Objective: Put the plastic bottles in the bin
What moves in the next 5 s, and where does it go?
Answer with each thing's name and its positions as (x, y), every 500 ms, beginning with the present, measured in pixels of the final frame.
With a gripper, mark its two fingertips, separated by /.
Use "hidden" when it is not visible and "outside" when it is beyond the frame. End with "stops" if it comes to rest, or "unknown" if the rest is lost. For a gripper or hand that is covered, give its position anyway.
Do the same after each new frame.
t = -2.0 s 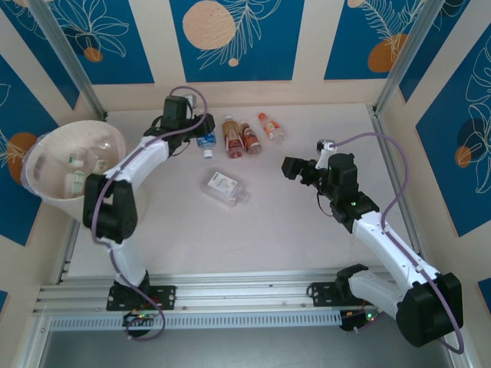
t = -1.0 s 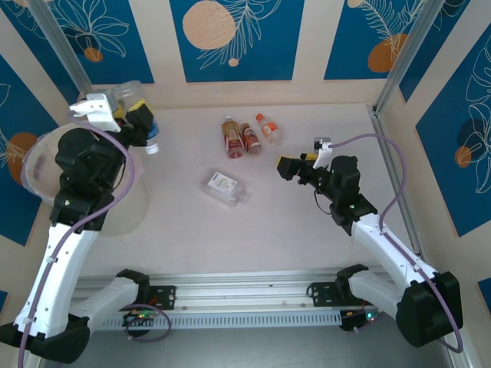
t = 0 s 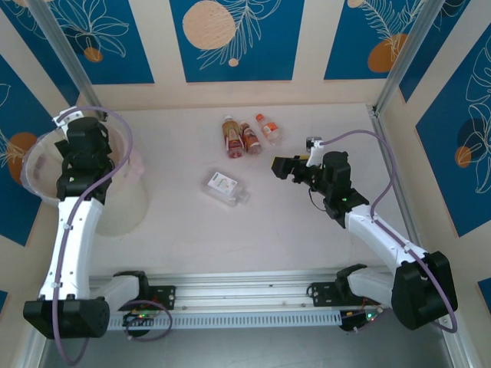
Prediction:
clear bottle with orange cap: (269, 130) (269, 130) (269, 130) (269, 130) (269, 130) (271, 131) (275, 134) (285, 143) (260, 163) (243, 167) (242, 169)
robot's left gripper: (63, 142)/(81, 134) (49, 155)/(82, 139) (77, 140)/(110, 125) (134, 122)/(155, 114) (143, 130)/(163, 127) (144, 132)/(164, 128) (161, 135)/(179, 133) (215, 146)/(230, 144) (239, 144)/(252, 137) (244, 135)/(249, 133) (242, 138)/(247, 136)
robot's right gripper: (276, 156)/(297, 157) (275, 155)/(295, 157) (274, 154)/(295, 156) (272, 137)/(294, 144) (271, 130)/(291, 127) (268, 144)/(282, 138) (280, 147)/(292, 143) (280, 162)/(291, 160) (256, 180)/(265, 174) (241, 185)/(249, 179) (238, 184)/(254, 171)

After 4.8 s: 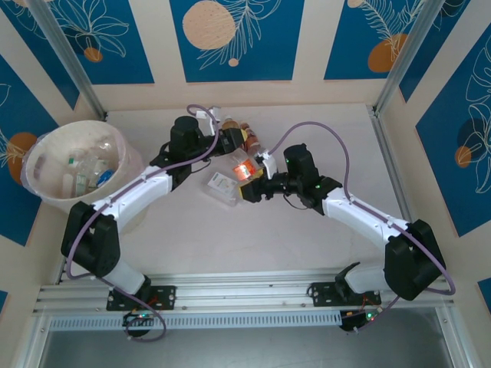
clear bottle with orange cap: (243, 168) (239, 172) (227, 169) (177, 141) (122, 130) (83, 155) (83, 188) stops
robot's left gripper: (242, 135)/(247, 133) (237, 139)/(243, 138) (219, 130)/(226, 130) (158, 105)/(169, 105) (83, 89)/(98, 85) (39, 126)/(51, 121) (57, 133)/(88, 115) (138, 106)/(168, 99) (191, 109)/(221, 106) (216, 126)/(241, 123) (222, 137)/(241, 134)
robot's right gripper: (239, 186)/(250, 177) (249, 176)/(267, 161) (289, 155)/(316, 154) (294, 152)/(320, 157) (290, 152)/(314, 159) (287, 150)/(312, 157) (286, 151)/(310, 158) (284, 153)/(308, 160) (287, 149)/(310, 155) (293, 151)/(318, 157) (296, 156)/(321, 161)

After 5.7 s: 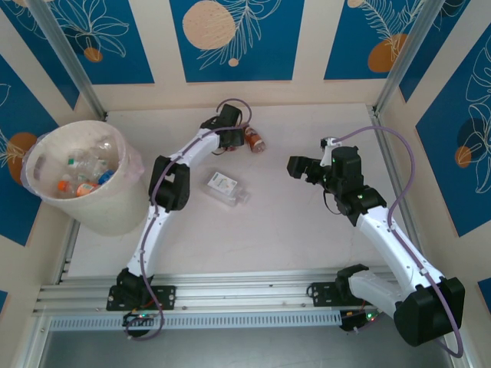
bottle with gold and red label: (230, 133) (223, 118) (215, 104) (183, 92) (117, 92) (66, 113) (75, 141) (94, 154) (97, 151) stops
robot's left gripper: (223, 139)/(238, 138) (218, 133)/(234, 133) (211, 120)/(228, 120) (177, 110)/(196, 113) (108, 114)/(134, 111) (56, 140)/(79, 129) (58, 161)/(87, 141) (80, 149)/(106, 128) (95, 135)/(118, 116) (151, 122)/(176, 117) (182, 139)/(203, 137)
robot's right gripper: (296, 158)/(321, 163) (295, 157)/(320, 163) (293, 154)/(317, 160) (290, 152)/(312, 156) (286, 148)/(308, 152) (284, 151)/(305, 156) (281, 150)/(302, 154) (281, 150)/(302, 154) (281, 151)/(302, 155) (269, 147)/(292, 149) (250, 137)/(272, 136)

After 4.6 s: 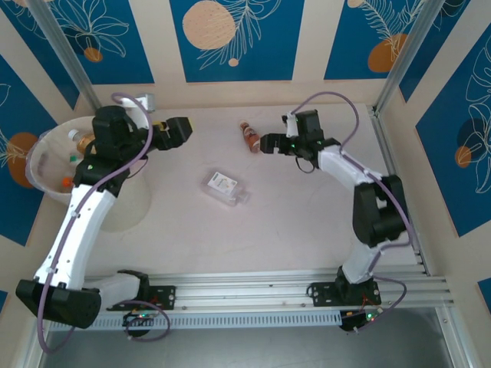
small brown bottle: (252, 138) (252, 138) (251, 142) (249, 149) (240, 155) (226, 159) (221, 161) (201, 163) (103, 140) (83, 174) (87, 172)
robot's left gripper: (165, 124)/(189, 121) (183, 140)/(203, 138) (184, 142)/(204, 141) (198, 143)/(215, 138) (220, 137)/(232, 130) (225, 131)/(229, 128) (217, 129)/(222, 127) (192, 126)/(200, 126) (54, 111)/(69, 104) (50, 157)/(60, 148) (41, 158)/(68, 133)
robot's right gripper: (265, 142)/(288, 144) (247, 139)/(269, 137) (252, 152)/(265, 151) (254, 157)/(266, 154) (238, 172)/(246, 167) (227, 177)/(236, 170) (236, 170)/(251, 156) (277, 147)/(302, 149) (282, 147)/(305, 154) (280, 148)/(303, 155) (278, 146)/(300, 153)

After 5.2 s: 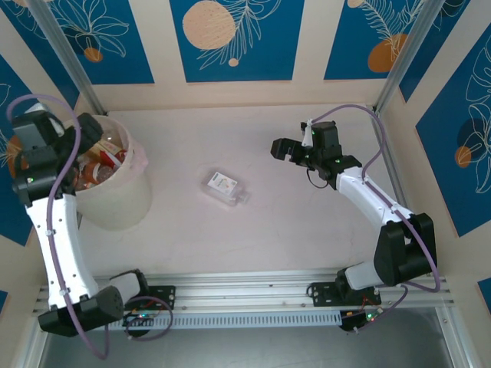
square clear bottle with white label: (226, 188) (226, 188) (226, 188) (225, 188) (223, 186) (220, 181) (175, 160) (130, 139) (87, 120) (77, 138) (68, 156)
robot's left gripper: (57, 147)/(86, 125) (97, 152)/(124, 134) (149, 138)/(178, 130) (183, 153)/(211, 147) (187, 182)/(209, 170) (194, 177)/(213, 163) (208, 168)/(217, 160) (168, 119)/(180, 116) (59, 119)/(76, 110) outside/(17, 120) (36, 134)/(57, 128)
robot's right gripper: (278, 145)/(300, 152) (268, 139)/(291, 145) (248, 158)/(270, 156) (231, 194)/(249, 180) (228, 202)/(244, 186) (229, 196)/(243, 182) (219, 189)/(233, 178) (229, 170)/(245, 152) (249, 164)/(269, 153) (241, 161)/(260, 151) (233, 167)/(253, 157)

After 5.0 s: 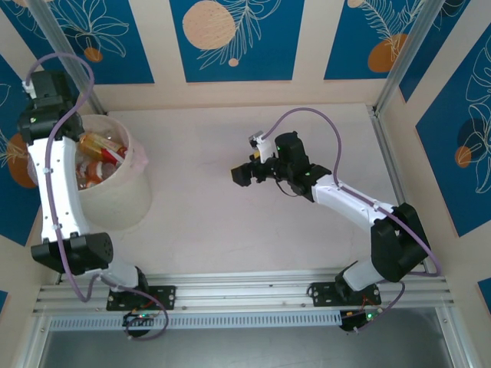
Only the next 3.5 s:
robot's left gripper: (35, 132)/(56, 127) (37, 148)/(58, 145) (35, 130)/(75, 122) (72, 143)/(105, 132) (72, 130)/(104, 115) (174, 126)/(202, 133) (175, 164)/(201, 175) (157, 176)/(183, 183)
robot's right gripper: (233, 167)/(253, 157) (235, 171)/(255, 160) (234, 173)/(255, 162) (230, 176)/(250, 164) (230, 176)/(251, 163) (261, 160)/(287, 153) (328, 164)/(354, 172) (325, 168)/(349, 176)

